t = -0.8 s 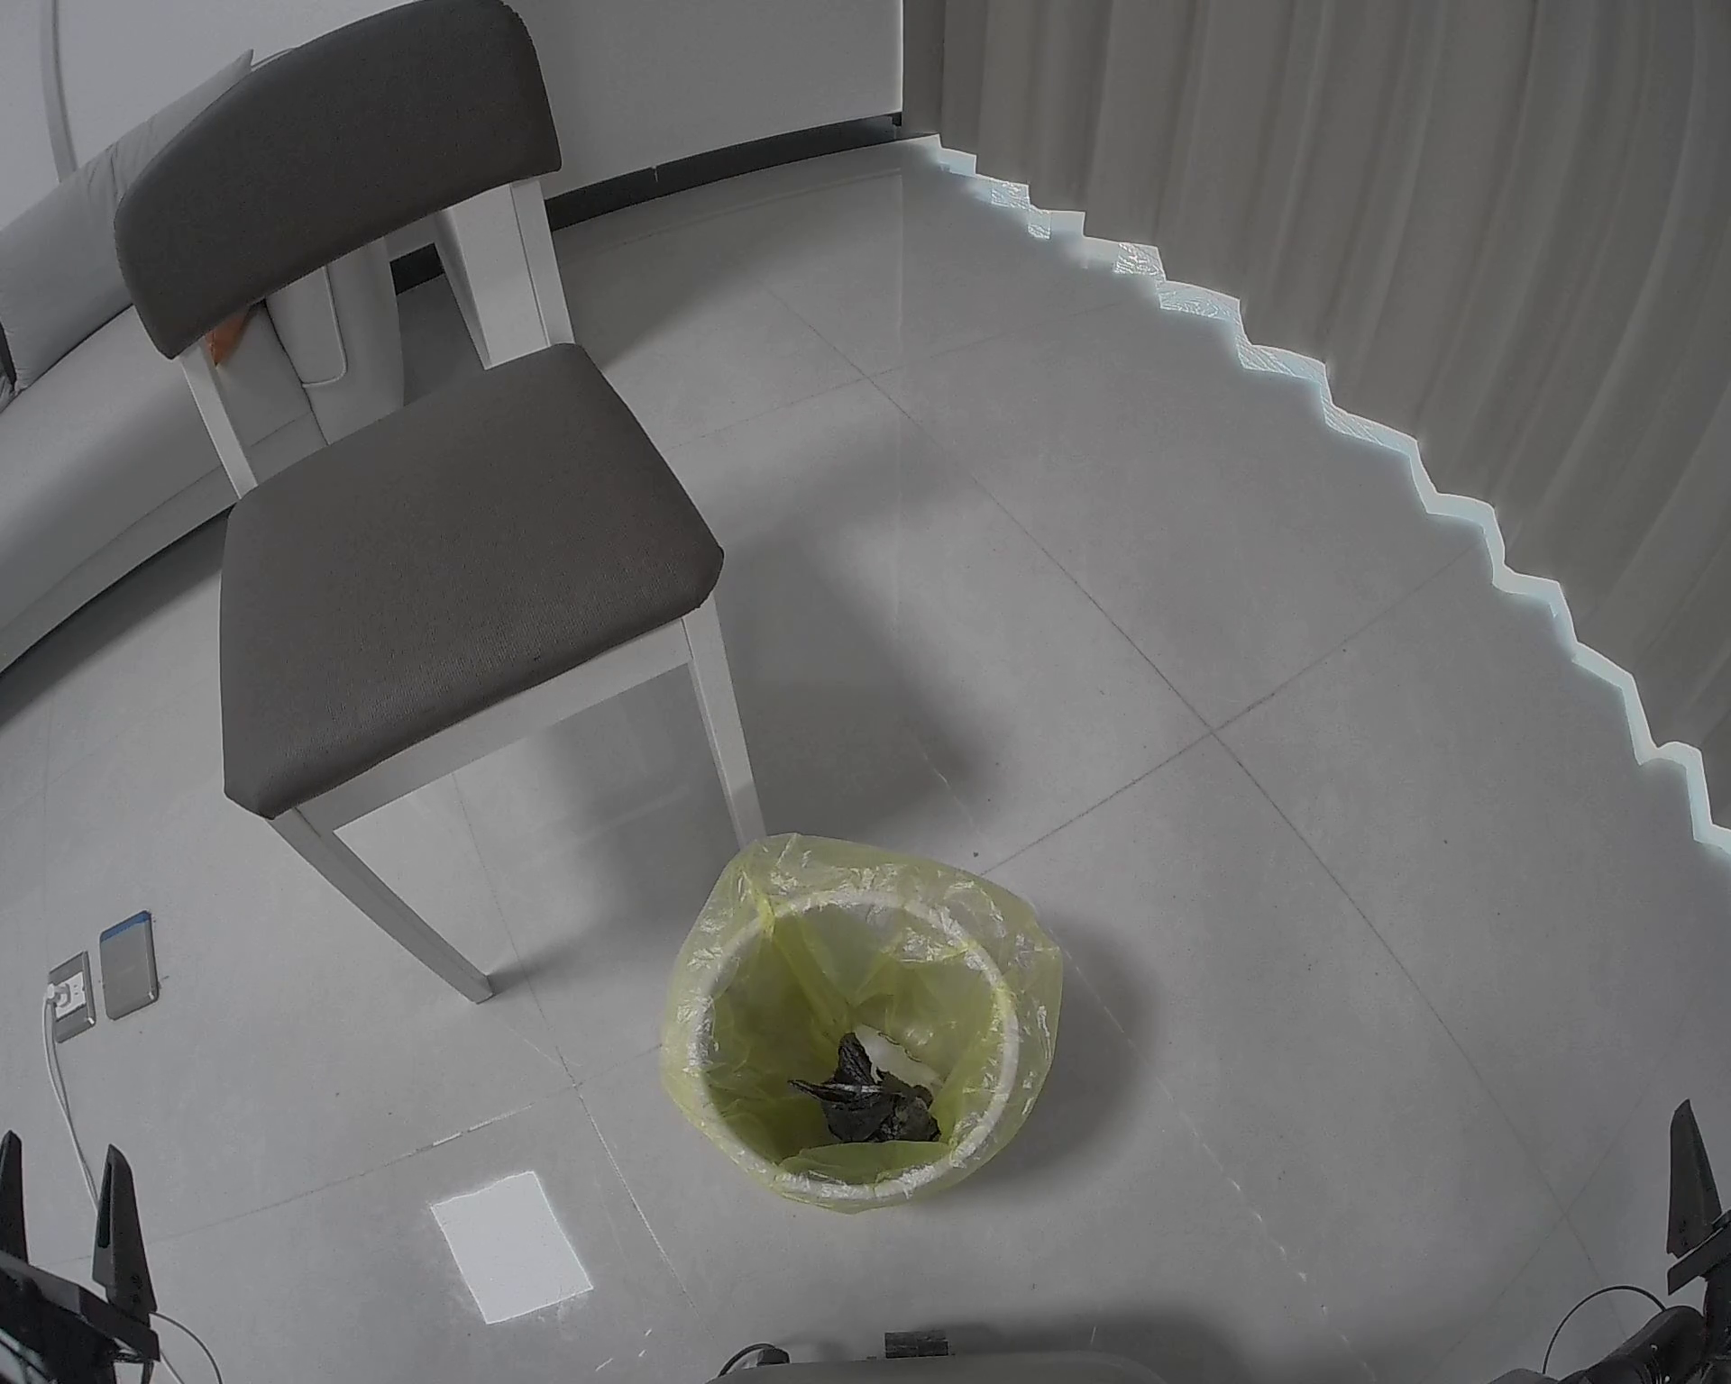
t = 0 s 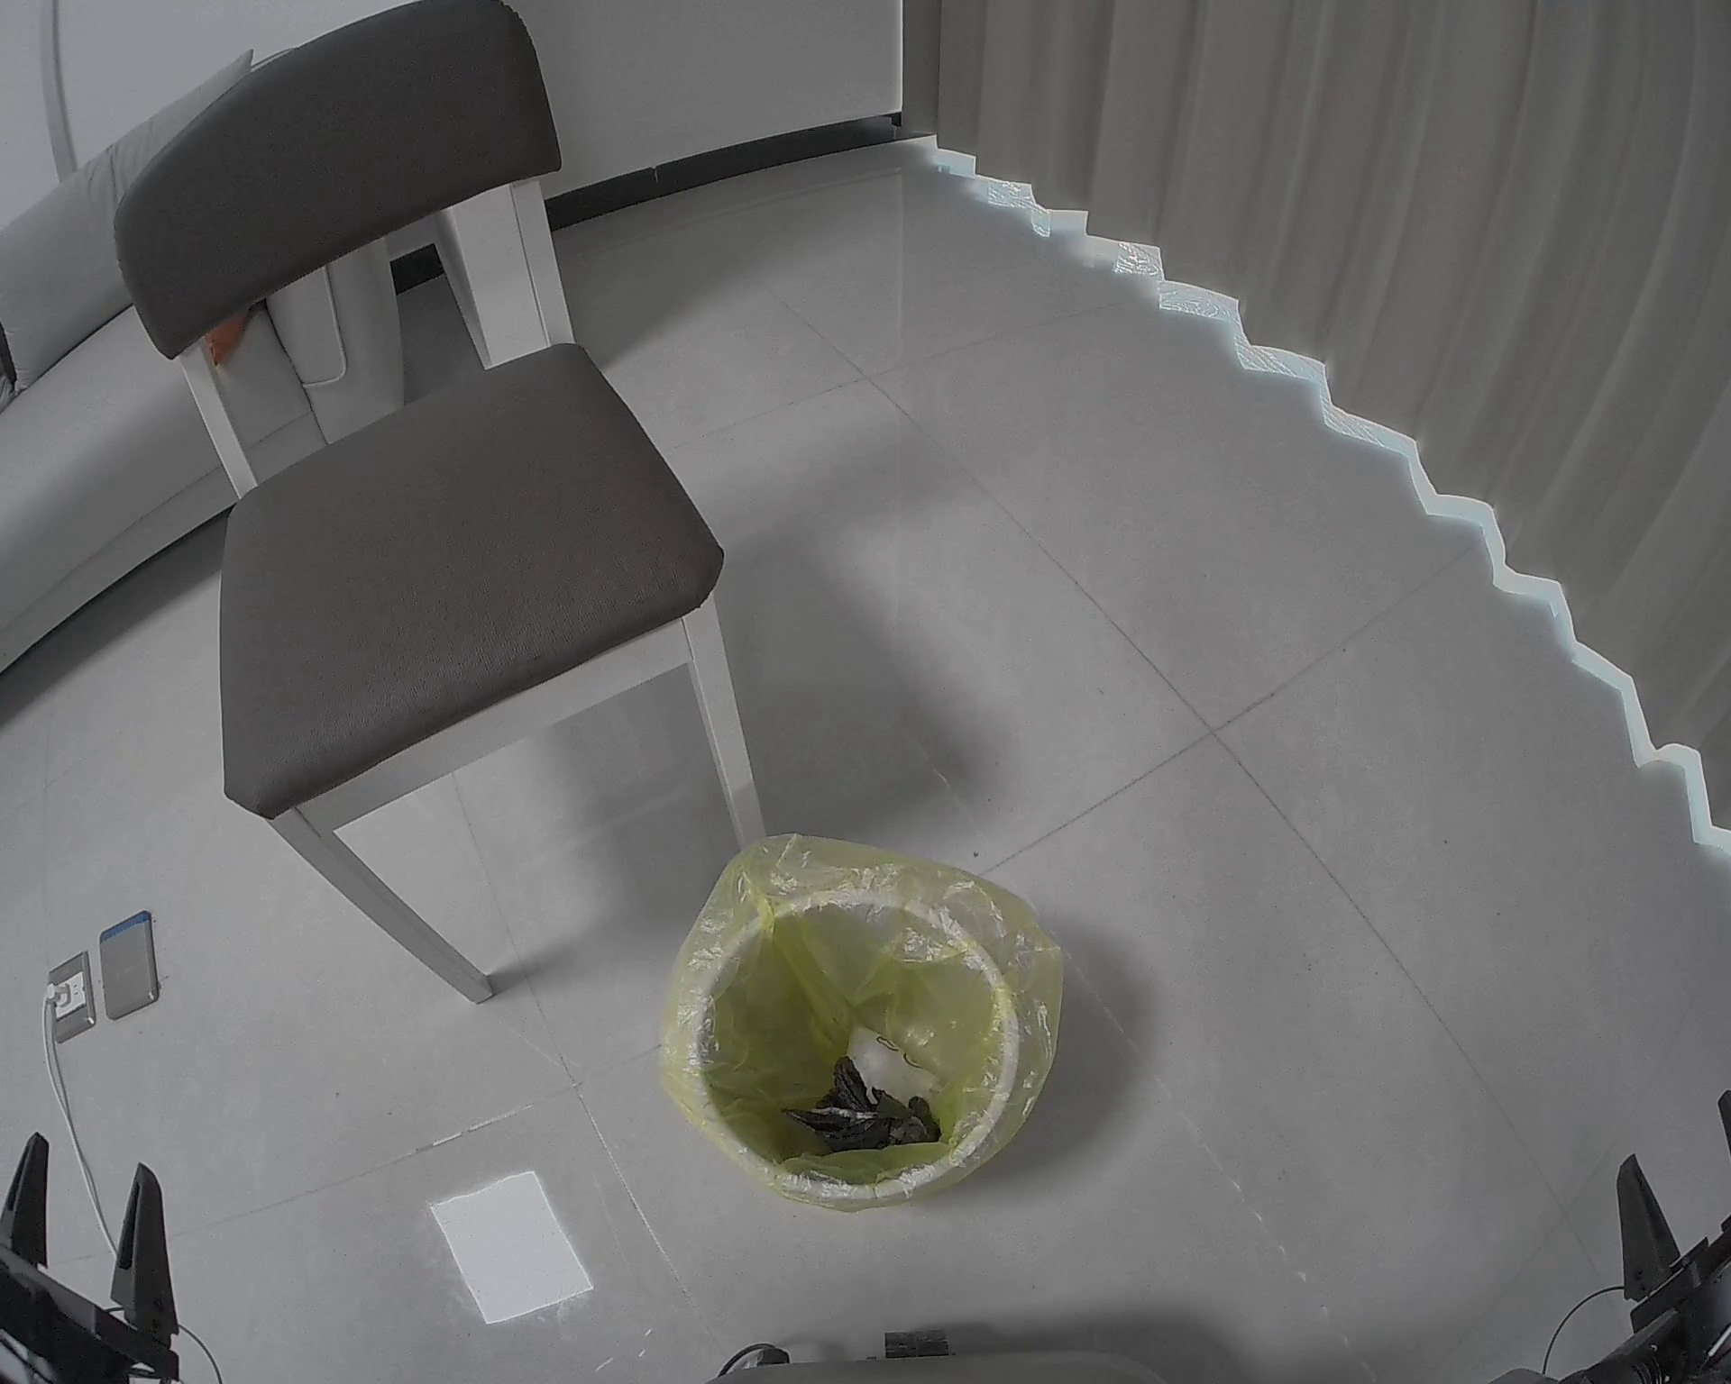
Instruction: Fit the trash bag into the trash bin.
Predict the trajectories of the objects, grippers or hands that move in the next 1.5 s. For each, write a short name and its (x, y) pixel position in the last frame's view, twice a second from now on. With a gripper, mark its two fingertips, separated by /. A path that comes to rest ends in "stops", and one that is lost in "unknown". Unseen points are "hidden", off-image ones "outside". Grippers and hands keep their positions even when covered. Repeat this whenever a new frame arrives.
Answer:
robot's left gripper: (53, 1146)/(161, 1181) (91, 1165)/(214, 1224) stops

